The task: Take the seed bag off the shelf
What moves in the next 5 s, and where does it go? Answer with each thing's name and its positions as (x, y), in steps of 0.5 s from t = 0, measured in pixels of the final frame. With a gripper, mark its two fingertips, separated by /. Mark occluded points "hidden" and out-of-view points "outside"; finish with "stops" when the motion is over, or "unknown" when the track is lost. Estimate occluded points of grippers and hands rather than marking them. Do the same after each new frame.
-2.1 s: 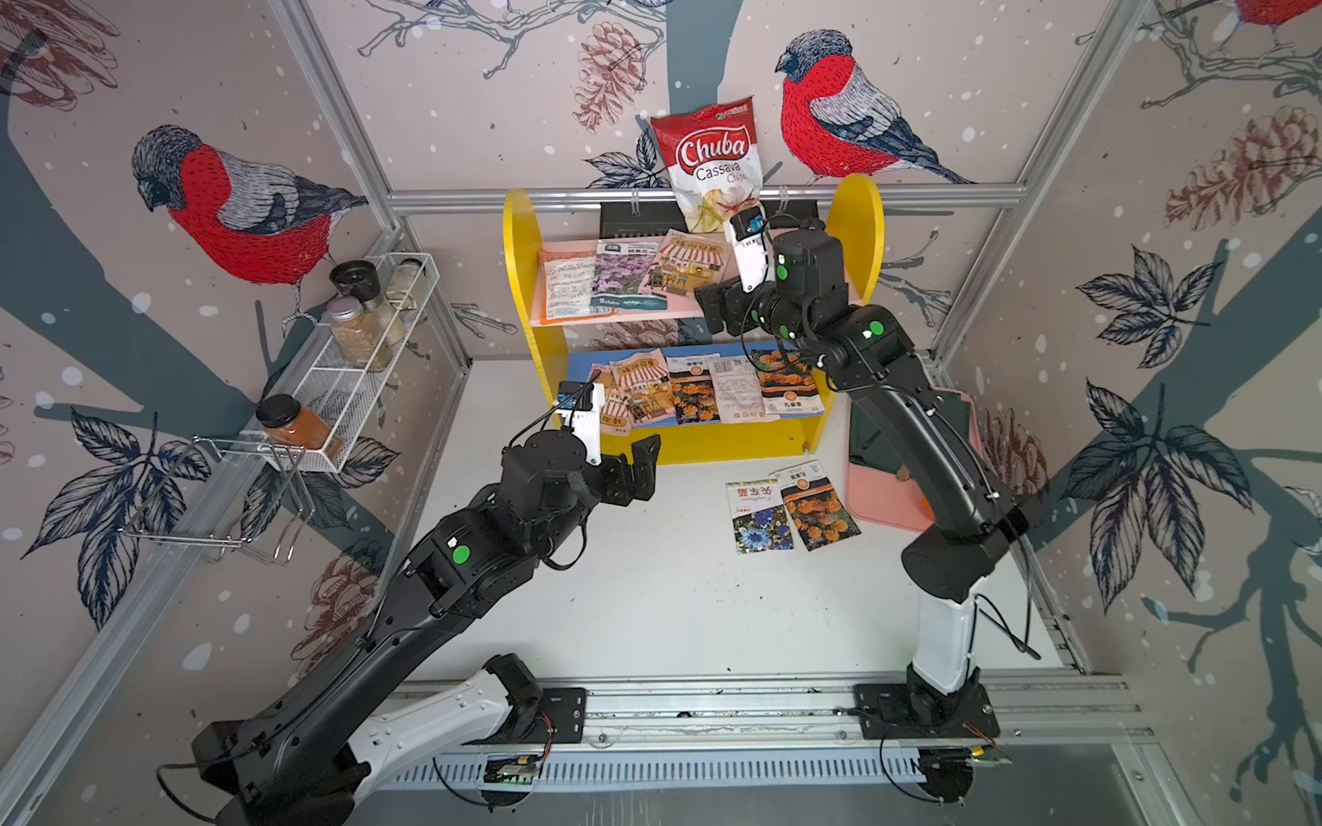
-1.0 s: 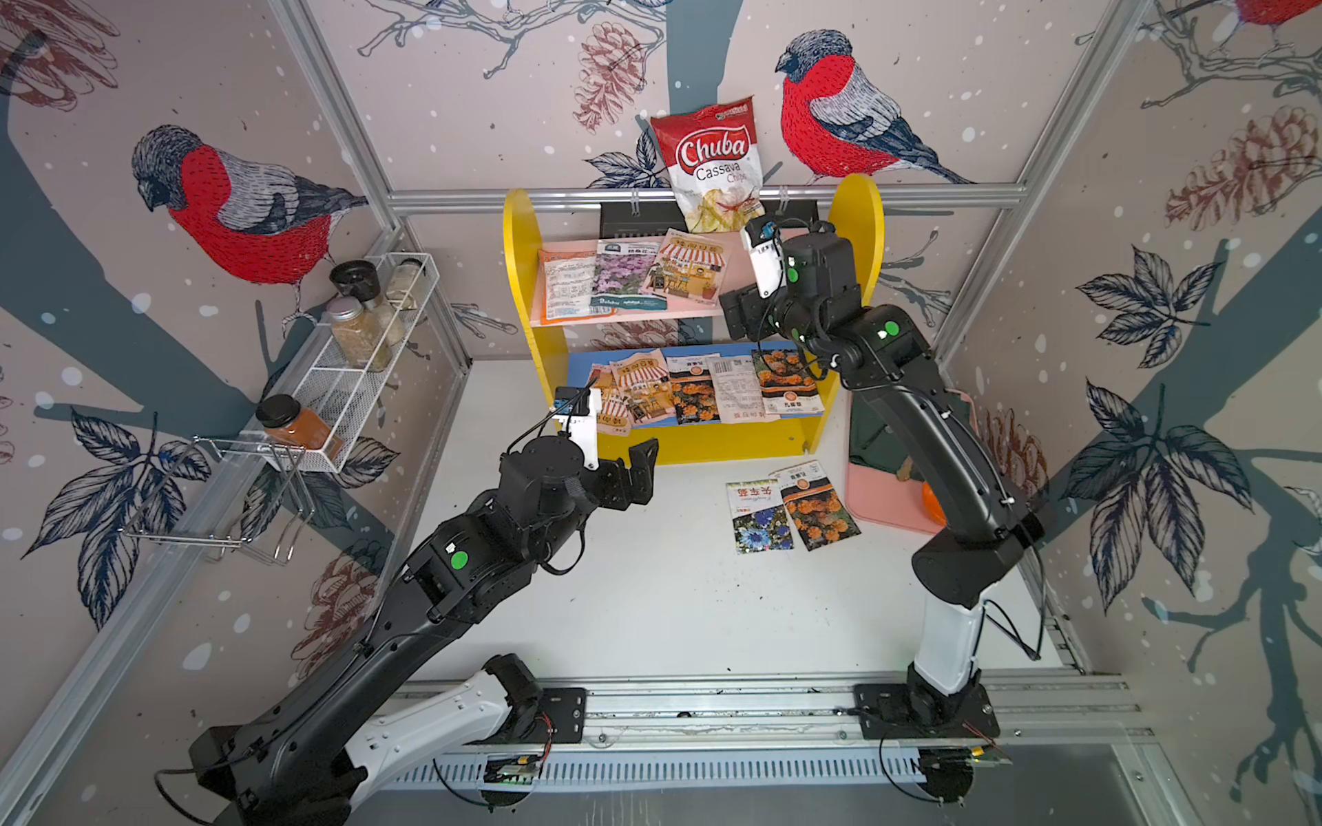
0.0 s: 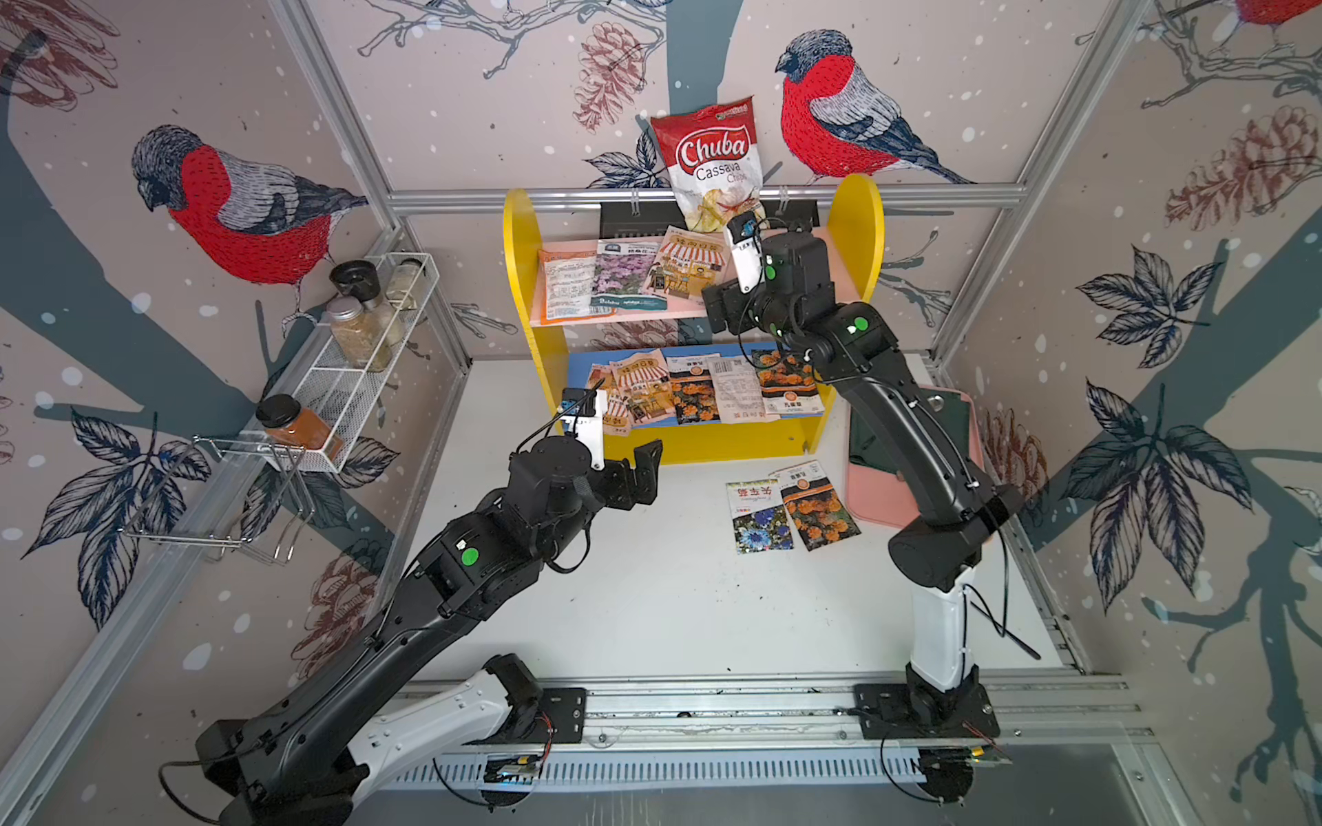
robot's left gripper: (600, 438)/(659, 444) (601, 437)/(660, 443) (602, 436)/(661, 442) (622, 360)/(686, 362) (630, 320)/(682, 325) (639, 281)/(693, 293) (654, 282)/(703, 298) (651, 295)/(699, 312) (645, 304)/(695, 321) stops
robot's right gripper: (703, 293)/(756, 271) (720, 301)/(774, 277) (734, 298)/(790, 275) (756, 308)/(797, 312) (748, 301)/(760, 318) (724, 300)/(733, 318) (723, 294)/(730, 312) (722, 297)/(726, 312) (722, 303)/(724, 312) (728, 305)/(729, 312) (732, 300)/(732, 304)

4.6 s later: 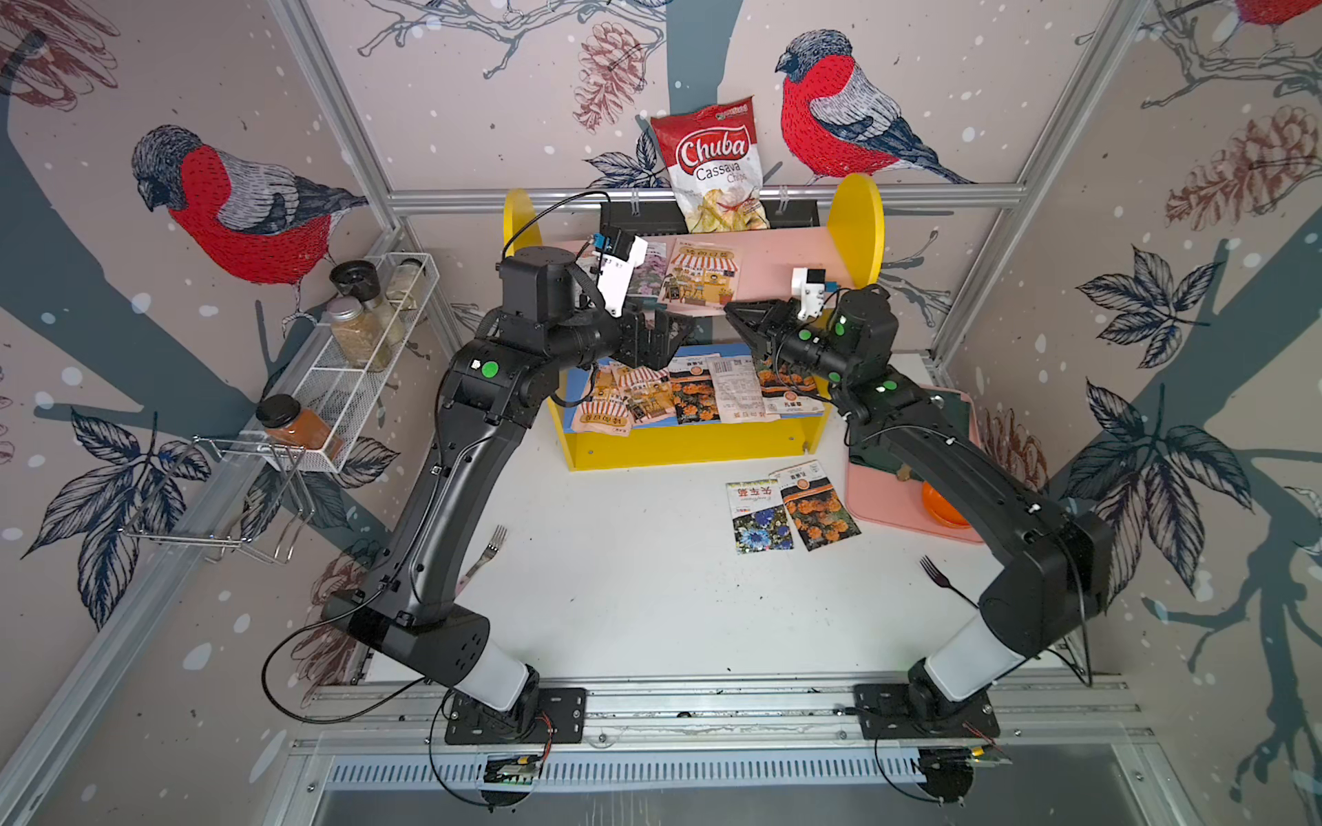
orange seed bag with striped awning picture: (700, 275) (703, 272) (713, 271) (724, 274) (722, 279) (721, 283) (723, 281) (723, 283) (718, 317) (713, 366) (707, 424)
robot's left gripper: (643, 305)/(692, 323) (640, 309)/(690, 329) (631, 327)/(681, 346) (655, 353)/(691, 347) (671, 326)/(694, 313) (685, 322)/(700, 311) (696, 313)/(699, 310) (698, 314)/(699, 314) (694, 351)/(695, 350) (692, 409)/(693, 409) (690, 469)/(691, 469)
robot's right gripper: (728, 304)/(729, 312) (733, 300)/(733, 303) (740, 316)/(740, 318) (756, 319)/(756, 321) (752, 324)/(753, 326) (753, 327)/(753, 328) (752, 328)/(753, 329) (753, 330)/(754, 332) (755, 363)/(755, 365) (753, 411)/(753, 412) (750, 469)/(751, 470)

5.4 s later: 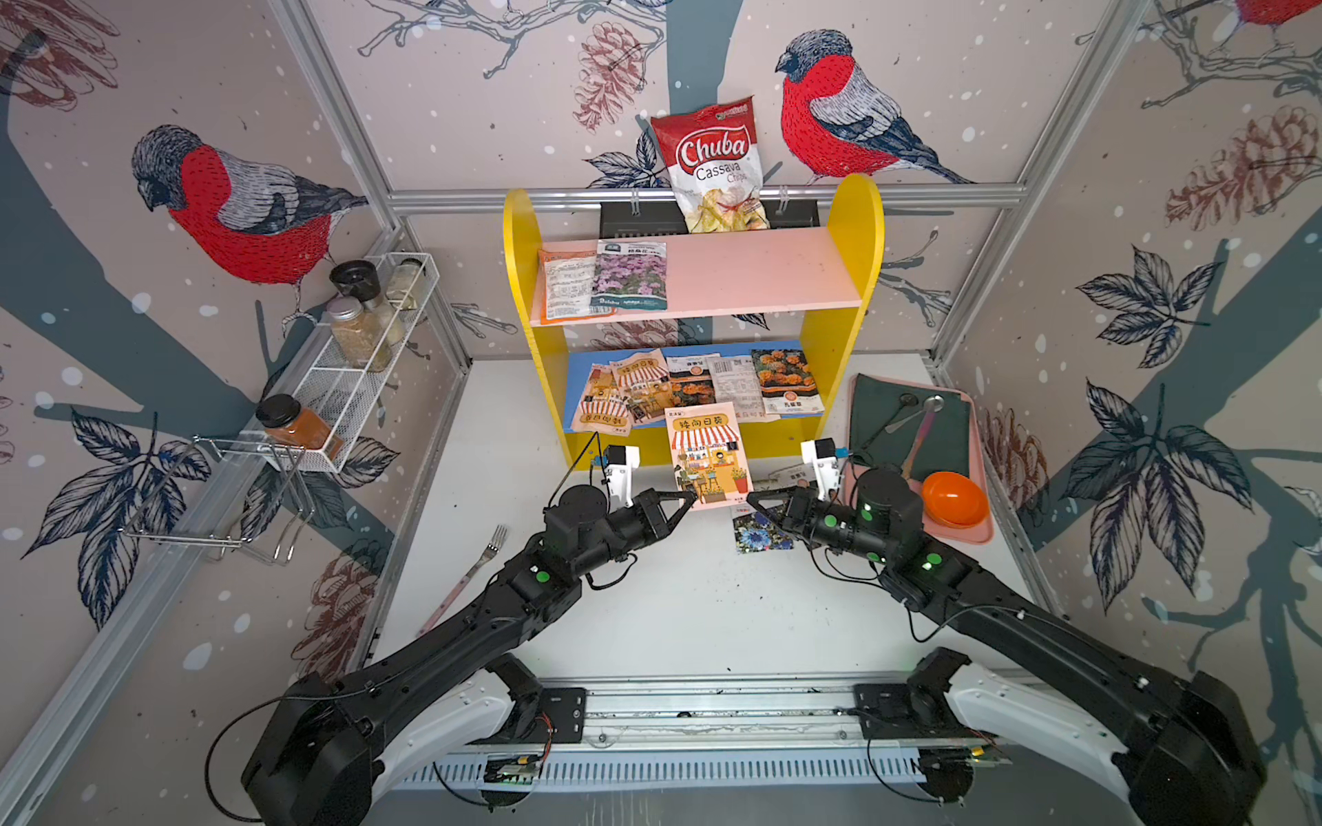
orange seed bag with striped awning picture: (708, 456) (703, 449) (699, 459) (696, 484) (698, 498) (705, 504) (711, 508) stops
robot's left gripper: (690, 495)/(691, 495) (687, 488)/(688, 487) (685, 494)/(686, 493) (683, 519)/(684, 519) (686, 539)/(686, 539) (694, 548)/(695, 547) (697, 540)/(698, 540) (697, 540)/(699, 539) (689, 546)/(702, 539) (679, 545)/(719, 533) (674, 524)/(720, 518)
robot's right gripper: (751, 496)/(752, 496) (753, 485)/(759, 490) (747, 461)/(772, 472) (760, 472)/(798, 468) (763, 494)/(804, 480) stops

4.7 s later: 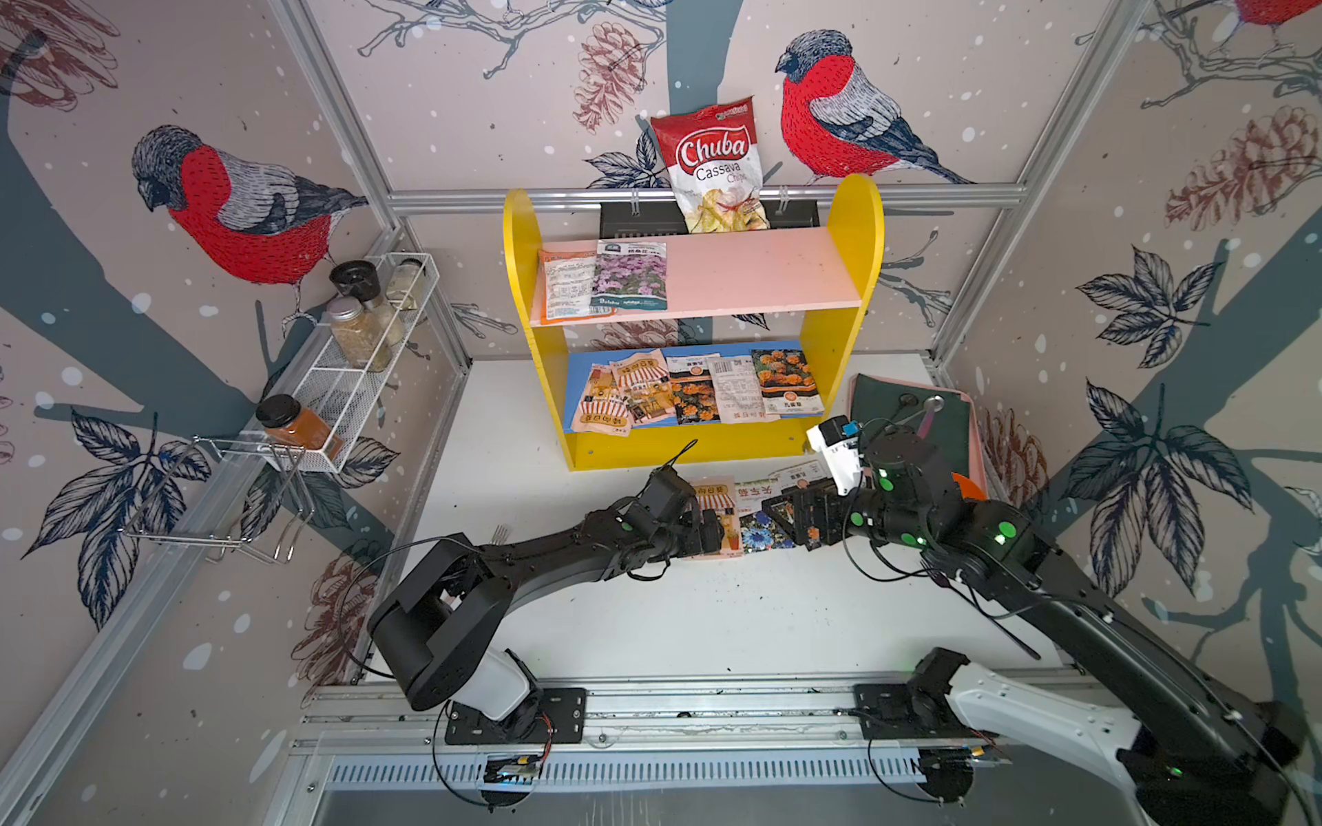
robot's left gripper: (678, 541)/(722, 532) (672, 494)/(718, 490) (625, 409)/(670, 404) (577, 330)/(628, 317) (577, 301)/(615, 288) (582, 300)/(616, 286) (583, 295)/(616, 281) (592, 292)/(622, 279) (602, 289)/(615, 283) (612, 289)/(614, 288) (618, 276)/(620, 276)
robot's right gripper: (764, 506)/(807, 491) (762, 487)/(803, 476) (740, 396)/(779, 397) (725, 360)/(764, 359) (734, 368)/(771, 362) (739, 376)/(776, 367) (745, 378)/(782, 370) (745, 382)/(783, 372) stops

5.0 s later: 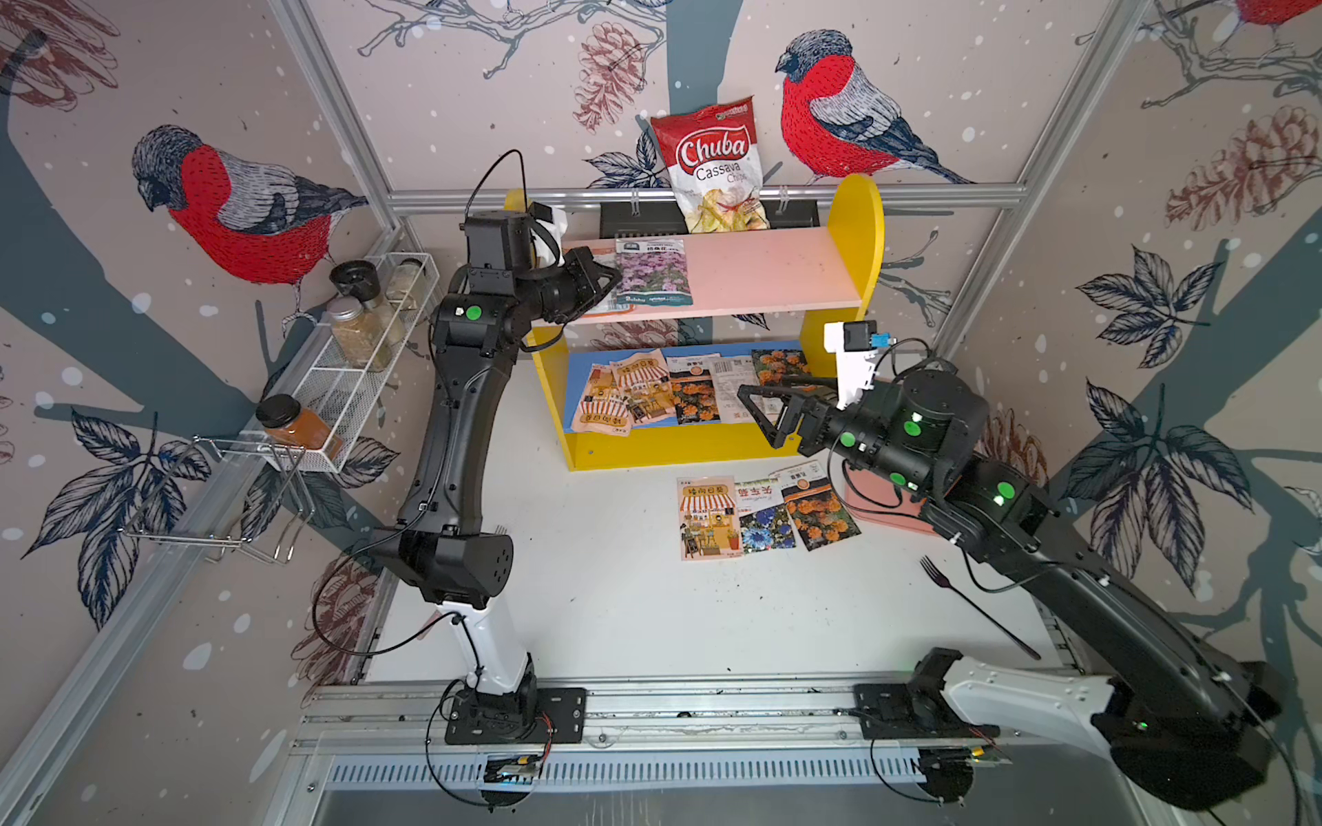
robot's left gripper: (618, 276)/(620, 275) (606, 291)/(620, 279) (613, 289)/(625, 279) (616, 290)/(627, 279) (623, 292)/(636, 281) (621, 293)/(634, 282) (631, 296)/(644, 285) stops
robot's right gripper: (741, 390)/(780, 381) (743, 393)/(781, 383) (739, 368)/(777, 360) (691, 328)/(728, 325) (655, 282)/(693, 287) (654, 265)/(695, 279) (645, 268)/(687, 282) (652, 278)/(699, 288) (693, 281)/(753, 277) (712, 288)/(773, 278) (699, 292)/(760, 278)

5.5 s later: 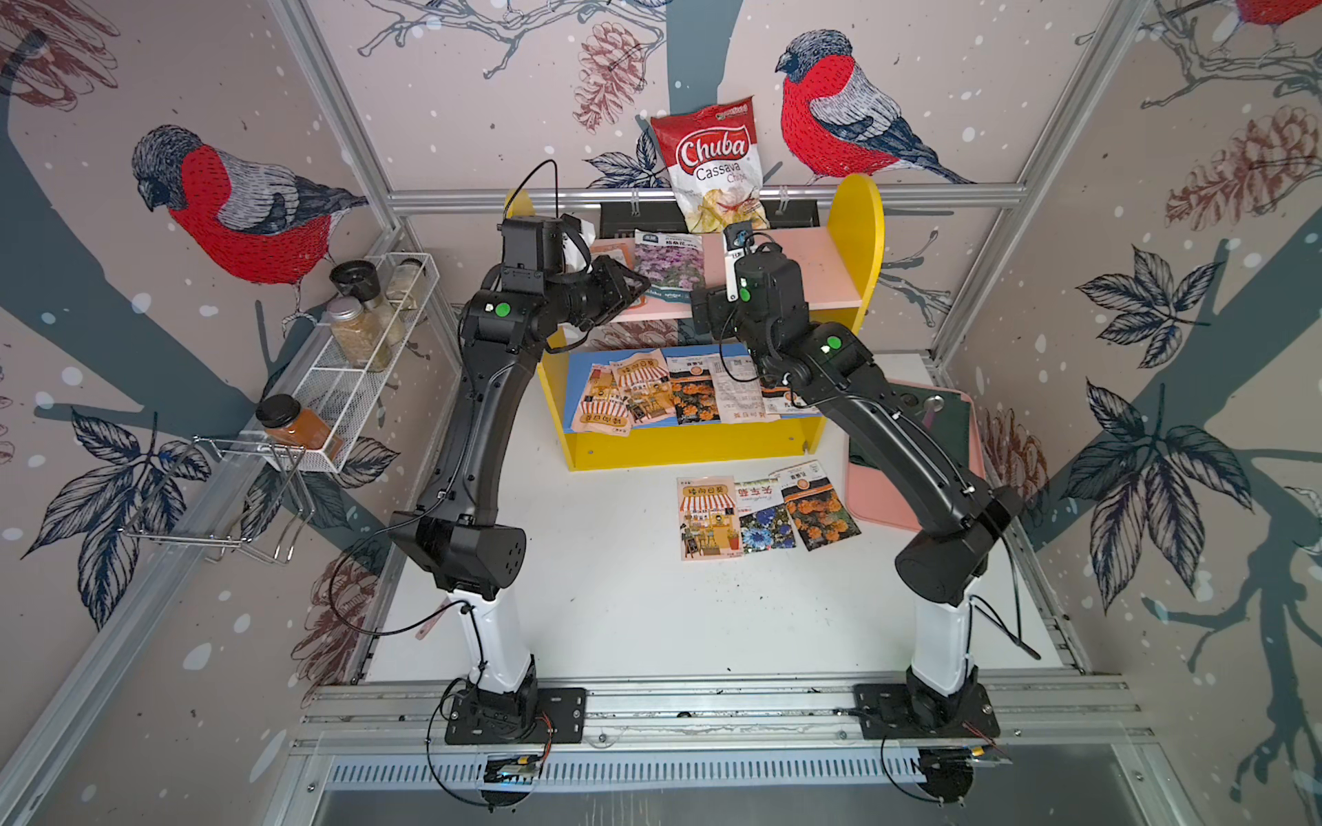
purple flower seed bag: (669, 266) (680, 266) (682, 266) (680, 268) (678, 270) (679, 282) (678, 294) (679, 296) (678, 293) (676, 309) (673, 339)
robot's left gripper: (638, 292)/(650, 282) (648, 286)/(651, 283) (649, 283)/(650, 282) (650, 282)/(651, 281) (649, 281)/(650, 280) (647, 302)/(649, 301) (645, 322)/(647, 321) (645, 330)/(646, 329) (645, 329)/(646, 328) (646, 326)/(647, 325) (651, 367)/(652, 367)
robot's right gripper: (696, 293)/(757, 279) (695, 294)/(756, 280) (695, 296)/(756, 281) (705, 301)/(766, 285) (768, 291)/(820, 294) (760, 315)/(781, 333) (720, 316)/(729, 335) (710, 313)/(713, 326) (707, 319)/(708, 323) (706, 320)/(706, 321) (705, 363)/(705, 364)

